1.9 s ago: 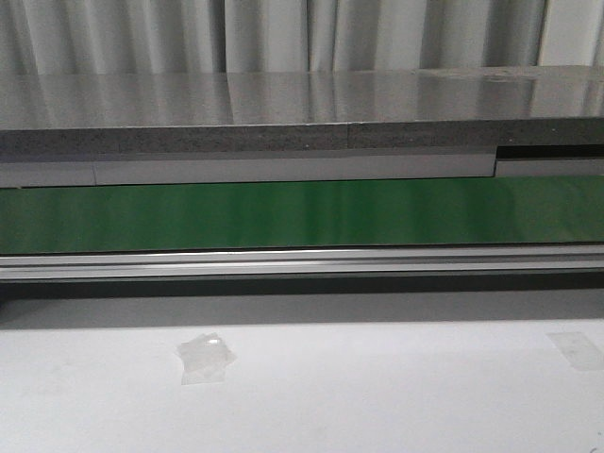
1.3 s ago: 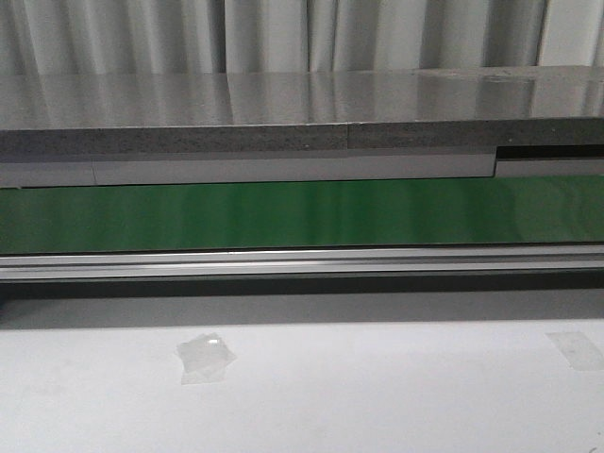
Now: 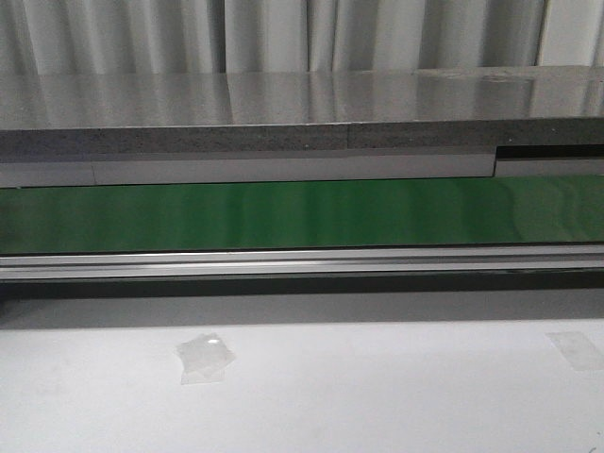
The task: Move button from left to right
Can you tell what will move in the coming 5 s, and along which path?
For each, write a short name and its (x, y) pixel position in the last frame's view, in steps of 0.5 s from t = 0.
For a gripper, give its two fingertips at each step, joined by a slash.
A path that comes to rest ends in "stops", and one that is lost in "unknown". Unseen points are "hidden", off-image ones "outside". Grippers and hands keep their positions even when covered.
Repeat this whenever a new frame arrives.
black push button with yellow cap: hidden (0, 203) (14, 203) (48, 203) (91, 202) (135, 201) (178, 200) (221, 199) (264, 198) (306, 196) (350, 195)

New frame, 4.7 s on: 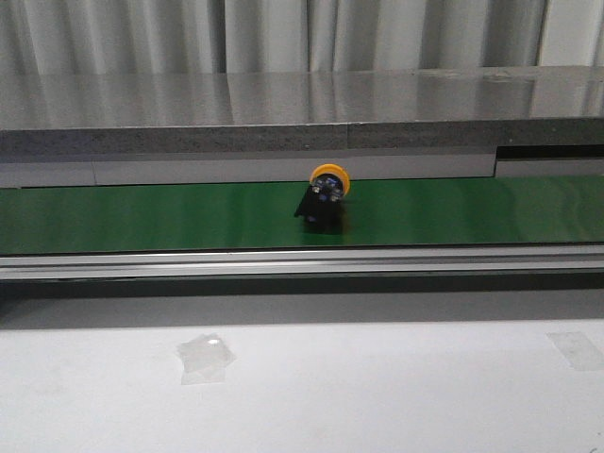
black push button with yellow cap: (324, 195) (368, 194) (412, 193) (459, 193) (504, 193) (510, 191) hidden hidden hidden hidden hidden
robot's right gripper: outside outside (600, 60)/outside (522, 108)/(601, 126) (487, 154)/(557, 173) (500, 192)/(533, 201) (550, 127)/(584, 131) outside outside outside outside

